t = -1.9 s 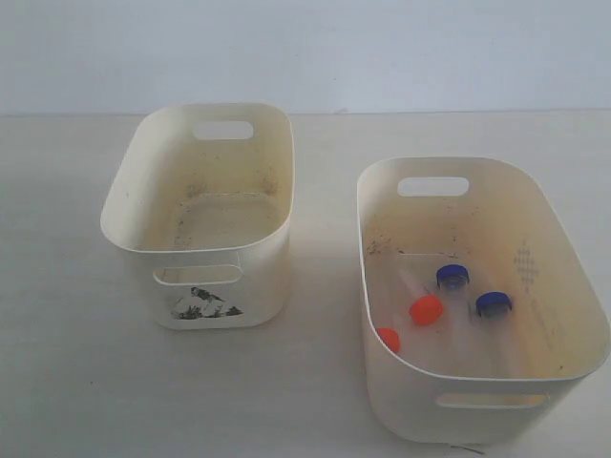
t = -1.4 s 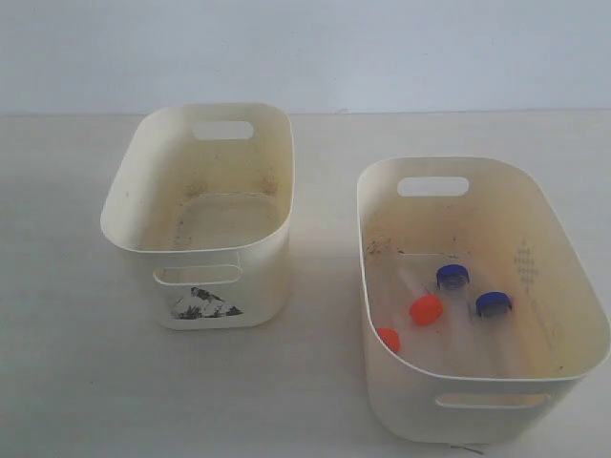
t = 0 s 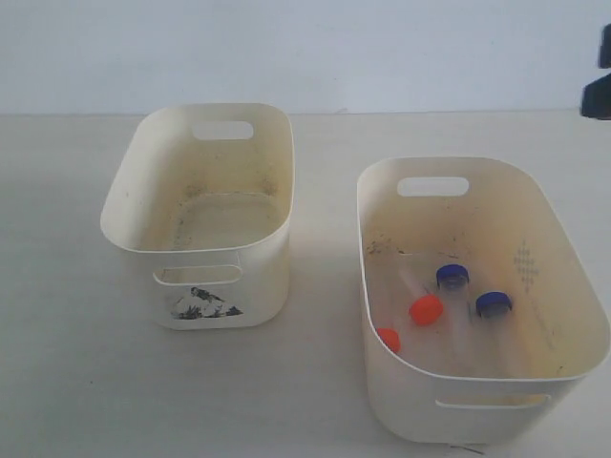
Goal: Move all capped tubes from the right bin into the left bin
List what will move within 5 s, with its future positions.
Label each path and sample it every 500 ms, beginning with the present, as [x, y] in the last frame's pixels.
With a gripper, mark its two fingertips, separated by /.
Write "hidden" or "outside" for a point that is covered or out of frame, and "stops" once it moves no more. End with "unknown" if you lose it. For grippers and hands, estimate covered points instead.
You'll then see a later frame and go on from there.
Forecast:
robot's right gripper: [590, 90]/[591, 90] [464, 174]/[464, 174] [451, 225]/[451, 225] [440, 240]/[440, 240] [434, 279]/[434, 279] [435, 304]/[435, 304] [404, 300]/[467, 295] [413, 323]/[475, 315] [415, 326]/[476, 319] [410, 327]/[480, 317] [432, 358]/[497, 344]

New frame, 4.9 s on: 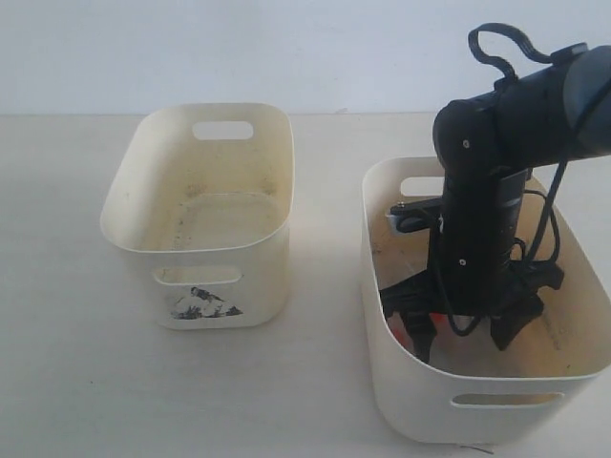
blue-capped clear tube: [466, 316] [462, 317] [453, 254] [444, 191] [400, 166] [301, 198] [242, 219] [242, 221] stops
robot's right gripper: [427, 358]/[500, 342] [450, 354]/[480, 347] [449, 346]/[479, 339] [449, 265]/[483, 260] [335, 139]/[366, 137] [224, 161]/[253, 156] [243, 137]/[243, 137] [435, 180]/[436, 180] [461, 271]/[461, 271] [448, 280]/[448, 280] [438, 302]/[438, 302]

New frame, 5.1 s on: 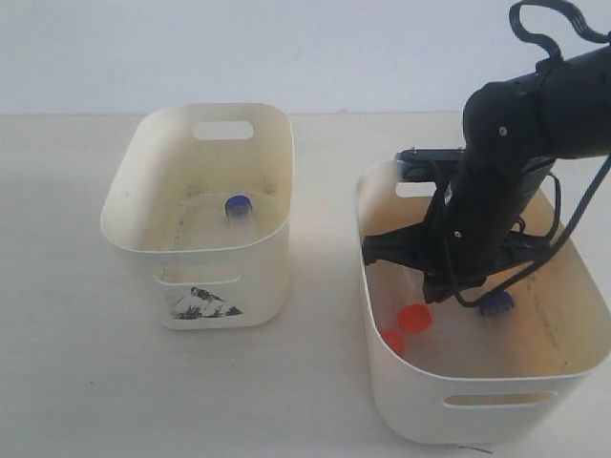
blue-capped clear tube: [243, 224] [243, 224] [243, 224] [243, 224] [243, 224] [247, 222] [255, 219] [264, 219] [270, 219] stops
orange-capped clear tube: [411, 296] [408, 295] [407, 294] [420, 296] [424, 234] hidden hidden hidden [196, 277] stops
cream bin with checkered print: [481, 301] [474, 301] [468, 301] stops
robot's right gripper: [431, 294]/[434, 294] [402, 274]/[439, 274] [387, 290]/[449, 288] [406, 300]/[436, 299] [419, 252]/[453, 252] [264, 144]/[298, 145] [211, 153]/[211, 153] [423, 261]/[423, 261] [457, 295]/[457, 295] [434, 308]/[435, 308] [432, 310]/[433, 310]

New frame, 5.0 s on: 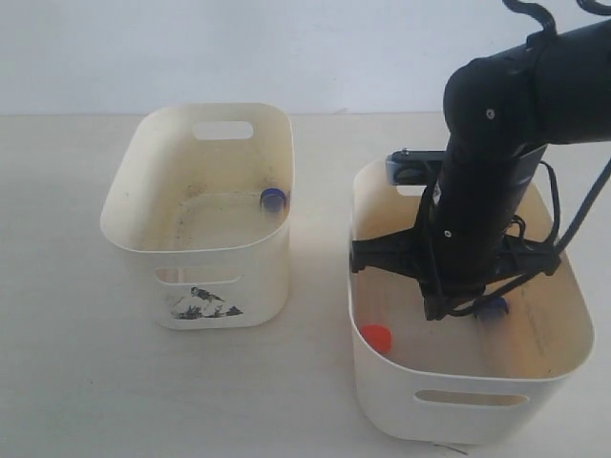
blue-capped clear tube: [497, 339] [497, 339] [498, 339] [503, 339] [511, 337] [510, 337] [507, 337] [500, 338] [491, 338] [446, 295] [377, 193]
cream bin with checkered print: [467, 300] [467, 300] [470, 300] [483, 300] [499, 301] [498, 302] [498, 302] [496, 302] [492, 302] [471, 301] [460, 300]
robot's right gripper: [432, 310]/[433, 310] [440, 337]/[440, 337] [404, 342]/[479, 333] [471, 362]/[549, 345] [486, 355]/[557, 332] [485, 368]/[552, 341] [482, 372]/[541, 337] [482, 372]/[510, 356] [480, 376]/[508, 360] [401, 306]/[433, 301] [372, 208]/[404, 204]

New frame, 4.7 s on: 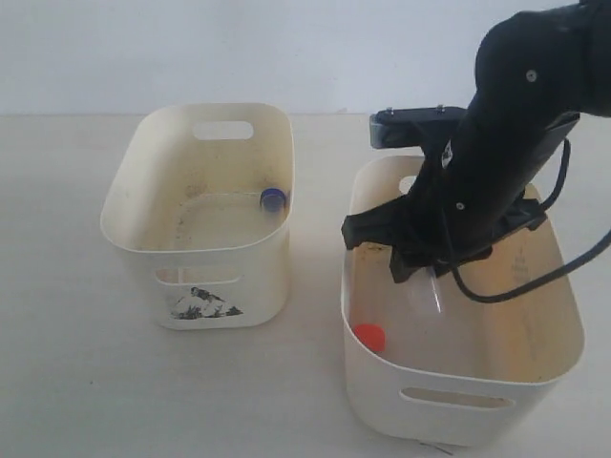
blue-capped clear tube: [422, 265] [347, 144] [232, 131] [209, 222] [202, 246] stops
robot's right gripper: [395, 275]/[428, 270] [320, 152]/[352, 148] [207, 138]/[237, 131] [204, 133]/[208, 132] [292, 164]/[293, 164] [426, 213]/[427, 213] [432, 249]/[433, 249] [430, 251]/[431, 251] [417, 263]/[418, 263] [428, 271]/[429, 271] [429, 289]/[430, 289]

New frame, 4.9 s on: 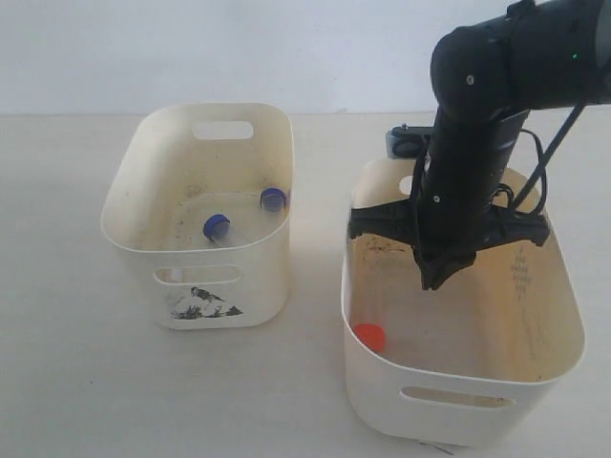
orange-capped clear tube: [196, 277] [196, 277] [196, 277] [196, 277] [196, 277] [196, 277] [194, 276] [179, 270] [173, 268] [168, 266] [165, 264]
blue-capped clear tube: [202, 246] [202, 246] [202, 246] [202, 246] [202, 246] [202, 246] [201, 245] [192, 240] [188, 239] [185, 237] [182, 236]
orange-capped clear tube: [370, 313] [367, 311] [363, 308] [360, 305] [358, 302] [357, 301] [340, 281] [336, 277] [335, 275] [335, 274] [340, 271]
cream bin with checkered print: [460, 300] [450, 299] [439, 298] [429, 297] [422, 295] [416, 295] [390, 285] [381, 280] [377, 277] [373, 275] [368, 272]
cream bin with mountain picture: [203, 216] [203, 216] [203, 216] [203, 216] [203, 216] [203, 216] [201, 215] [191, 211] [187, 209] [184, 207] [181, 206]
robot's right gripper: [429, 280]/[430, 280] [419, 282]/[420, 282] [413, 295]/[414, 295] [409, 291]/[410, 291] [397, 307]/[398, 307] [348, 306]/[440, 310] [317, 271]/[405, 288] [314, 279]/[398, 298] [318, 286]/[393, 302] [320, 282]/[370, 299] [327, 278]/[357, 291]

